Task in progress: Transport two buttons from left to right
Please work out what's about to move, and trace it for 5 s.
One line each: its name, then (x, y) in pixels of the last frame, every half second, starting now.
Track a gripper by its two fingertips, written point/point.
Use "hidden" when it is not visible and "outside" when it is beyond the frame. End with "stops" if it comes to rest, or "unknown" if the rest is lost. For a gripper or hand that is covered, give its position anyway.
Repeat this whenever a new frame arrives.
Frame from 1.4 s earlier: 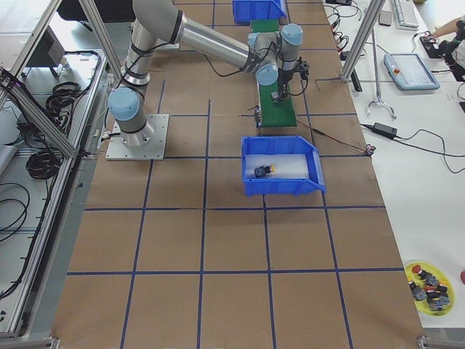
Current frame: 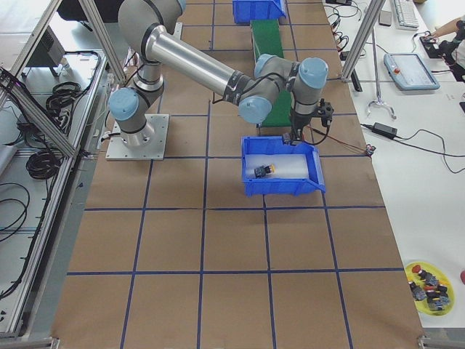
red-capped push button: (292, 139) (292, 148) (293, 157) (293, 165) (296, 167) stops
robot's right gripper: (294, 136)/(293, 144) (297, 153)/(297, 161) (295, 160)/(295, 168) (293, 162)/(293, 170) (297, 161)/(298, 173) (301, 154)/(303, 172) (309, 132)/(312, 151) (296, 86)/(300, 104) (267, 47)/(268, 61) (239, 44)/(240, 58) (236, 46)/(236, 60)

